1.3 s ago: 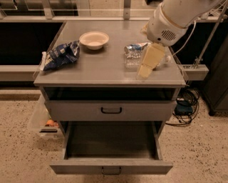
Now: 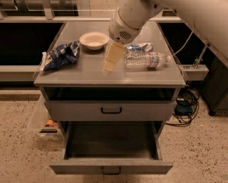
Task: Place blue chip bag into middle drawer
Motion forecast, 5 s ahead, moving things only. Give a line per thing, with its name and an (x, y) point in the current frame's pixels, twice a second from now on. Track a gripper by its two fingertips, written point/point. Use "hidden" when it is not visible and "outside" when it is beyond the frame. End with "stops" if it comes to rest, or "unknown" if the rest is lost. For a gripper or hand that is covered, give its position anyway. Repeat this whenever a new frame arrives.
robot gripper: (106, 73)/(109, 28) (99, 67)/(107, 26) (92, 61)/(102, 25) (85, 56)/(96, 24) (77, 54)/(89, 25) (68, 53)/(79, 30) (64, 55)/(74, 33) (61, 57)/(72, 35) (61, 58)/(71, 37) (61, 55)/(68, 40) (62, 52)/(65, 44)

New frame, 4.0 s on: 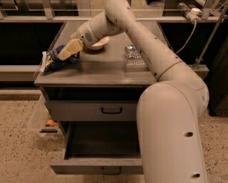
blue chip bag: (59, 57) (59, 56) (58, 56) (61, 56) (70, 59) (81, 67) (89, 80) (94, 92) (94, 99) (92, 125) (90, 151)
robot gripper: (61, 58)/(71, 37) (61, 55)/(68, 40) (62, 52)/(65, 44) (65, 52)/(68, 45) (76, 53)/(78, 47) (87, 62)/(90, 56) (96, 75)/(99, 69) (101, 87)/(104, 81) (102, 94)/(105, 88) (101, 123)/(103, 117) (99, 152)/(102, 146)

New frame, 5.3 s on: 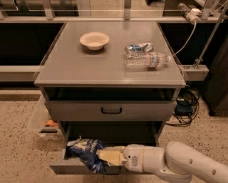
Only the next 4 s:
blue chip bag: (89, 154) (93, 154) (102, 149) (112, 147) (122, 145) (127, 143) (131, 145) (134, 147) (134, 147)
robot gripper: (98, 154)/(101, 149) (101, 154)/(104, 149) (109, 150)/(113, 146) (118, 148)/(121, 145) (127, 147)/(130, 144) (131, 145)/(134, 142) (135, 145)/(138, 143) (137, 148)/(140, 145) (137, 148)/(141, 145)

